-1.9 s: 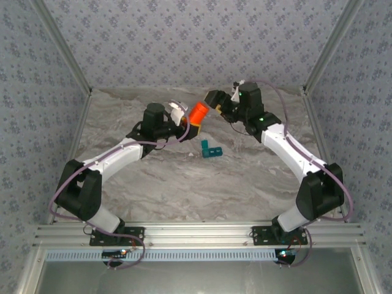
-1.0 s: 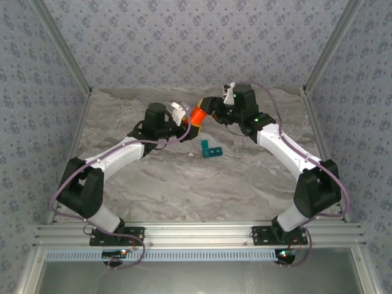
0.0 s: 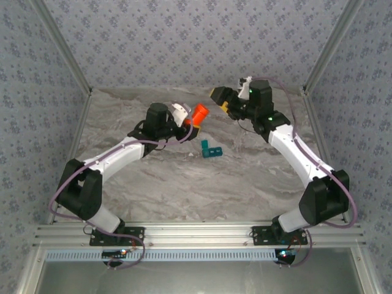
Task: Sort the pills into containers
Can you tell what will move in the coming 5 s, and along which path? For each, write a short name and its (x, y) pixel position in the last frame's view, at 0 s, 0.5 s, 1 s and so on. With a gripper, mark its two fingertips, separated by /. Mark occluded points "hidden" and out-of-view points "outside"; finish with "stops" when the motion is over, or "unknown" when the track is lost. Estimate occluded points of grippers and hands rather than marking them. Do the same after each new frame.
robot's right gripper: (210, 94)/(219, 103) (199, 101)/(210, 110) (200, 104)/(206, 108) (212, 92)/(219, 99) (214, 97)/(223, 108) (202, 104)/(211, 113) (202, 105)/(210, 113) (202, 105)/(210, 113) (203, 107)/(208, 111) (210, 100)/(216, 103) (204, 101)/(213, 110)

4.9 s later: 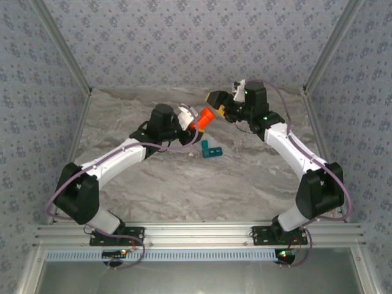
orange pill bottle: (203, 121) (203, 122) (204, 121) (203, 121) (198, 116) (198, 115) (203, 119) (202, 119) (197, 116) (203, 119) (206, 122)
orange bottle cap: (208, 113) (209, 115) (209, 114) (208, 113) (204, 107) (204, 107) (208, 112) (207, 111) (203, 107) (209, 112) (211, 115)
robot's right gripper: (206, 99)/(215, 108) (201, 107)/(211, 116) (205, 107)/(213, 114) (206, 110)/(211, 115) (209, 107)/(215, 109) (213, 103)/(221, 112) (203, 104)/(211, 112) (206, 107)/(211, 110) (209, 105)/(216, 108) (213, 103)/(221, 113) (207, 109)/(213, 115)

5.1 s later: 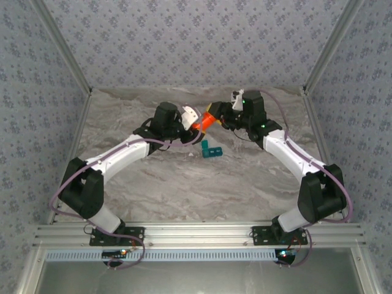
orange pill bottle: (206, 122) (205, 120) (203, 119) (203, 118) (203, 117) (204, 117) (205, 117) (205, 118) (205, 118) (203, 117) (199, 116)
robot's left gripper: (199, 124)/(205, 132) (200, 122)/(206, 129) (202, 120)/(207, 128) (202, 120)/(208, 127) (202, 118)/(208, 126) (196, 115)/(203, 122) (196, 118)/(203, 126) (198, 120)/(205, 128) (198, 119)/(205, 127) (199, 120)/(205, 127) (198, 117)/(204, 123)
robot's right gripper: (208, 109)/(212, 115) (209, 107)/(213, 109) (212, 105)/(214, 107) (212, 104)/(215, 106) (212, 103)/(215, 105) (216, 98)/(222, 104) (214, 98)/(223, 109) (208, 101)/(216, 111) (208, 104)/(213, 111) (211, 102)/(215, 105) (230, 101)/(235, 105)

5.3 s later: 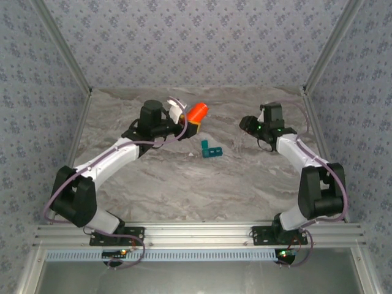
orange pill bottle: (196, 115) (194, 113) (191, 113) (186, 117) (183, 121) (183, 122) (183, 122) (183, 122) (183, 127) (185, 137) (187, 145)
teal pill organizer: (211, 151) (211, 151) (211, 151) (211, 151) (210, 151) (204, 151) stops
robot's left gripper: (193, 117)/(200, 124) (189, 116)/(197, 122) (187, 116)/(195, 122) (180, 120)/(189, 126) (176, 127)/(185, 132) (176, 127)/(184, 132) (176, 127)/(184, 132) (176, 127)/(184, 132) (176, 129)/(185, 135) (178, 144)/(186, 149) (181, 149)/(188, 154)
robot's right gripper: (242, 123)/(250, 127) (245, 143)/(254, 146) (242, 139)/(255, 145) (233, 141)/(236, 142) (223, 150)/(225, 150) (214, 151)/(216, 151) (215, 139)/(228, 142) (229, 124)/(252, 123) (231, 134)/(253, 135) (217, 142)/(230, 144) (208, 145)/(221, 146)

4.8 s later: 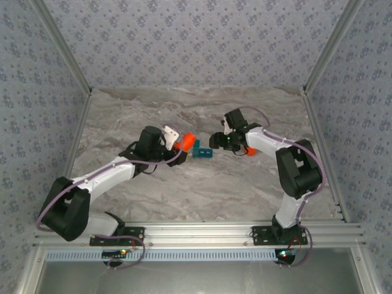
orange pill bottle: (187, 143) (188, 148) (189, 150) (189, 151) stops
robot's left gripper: (180, 147)/(188, 153) (181, 153)/(189, 158) (182, 154)/(189, 159) (183, 155)/(191, 160) stops
robot's right gripper: (211, 145)/(223, 146) (207, 149)/(220, 149) (208, 152)/(222, 152) (210, 154)/(224, 155) (210, 154)/(224, 155) stops

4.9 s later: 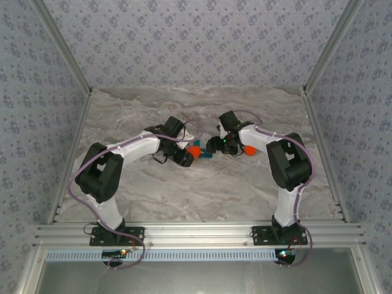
orange pill bottle: (191, 153) (192, 151) (192, 151) (192, 151) (192, 151) (192, 151) (191, 152) (191, 149) (190, 145) (191, 128) (192, 115)
robot's left gripper: (184, 158)/(191, 162) (183, 156)/(191, 161) (183, 157)/(191, 162) (183, 156)/(191, 161) (183, 156)/(191, 161) (183, 155)/(191, 160) (183, 156)/(191, 161) (184, 153)/(191, 158) (183, 148)/(190, 154) (184, 127)/(192, 133) (188, 112)/(197, 119)
robot's right gripper: (209, 151)/(223, 152) (209, 151)/(223, 152) (209, 151)/(223, 152) (209, 151)/(223, 152) (209, 151)/(223, 152) (209, 151)/(223, 152) (209, 151)/(223, 152) (208, 149)/(222, 150) (212, 139)/(227, 141) (231, 129)/(247, 133) (242, 134)/(258, 139)

